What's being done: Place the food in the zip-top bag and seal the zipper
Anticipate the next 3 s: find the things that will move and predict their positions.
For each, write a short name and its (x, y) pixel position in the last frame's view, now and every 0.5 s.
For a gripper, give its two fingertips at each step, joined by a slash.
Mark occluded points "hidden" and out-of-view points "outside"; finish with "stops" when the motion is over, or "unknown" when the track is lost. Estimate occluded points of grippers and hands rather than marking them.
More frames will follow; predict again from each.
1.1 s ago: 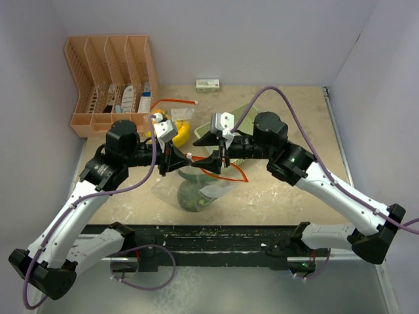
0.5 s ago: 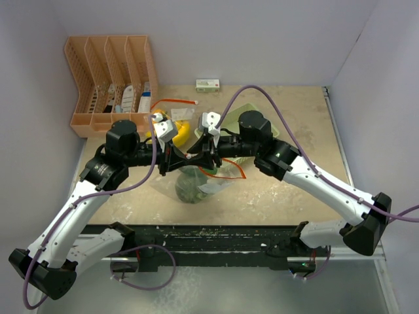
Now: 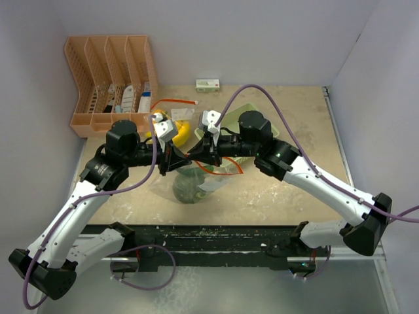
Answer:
clear zip-top bag with green vegetables: (194, 180) (191, 180) (187, 177) (183, 171) (172, 162) (167, 158) (166, 153)
robot's left gripper: (192, 160)/(192, 160) (191, 159)/(191, 159) (188, 154)/(188, 154) (178, 143)/(178, 143) (159, 131)/(159, 131) (152, 129)/(152, 129) (152, 126)/(152, 126)
robot's right gripper: (187, 156)/(187, 154) (193, 156)/(194, 154) (199, 159)/(200, 158) (203, 163)/(204, 161) (205, 168)/(205, 166) (206, 170)/(207, 168) (208, 165)/(223, 149)

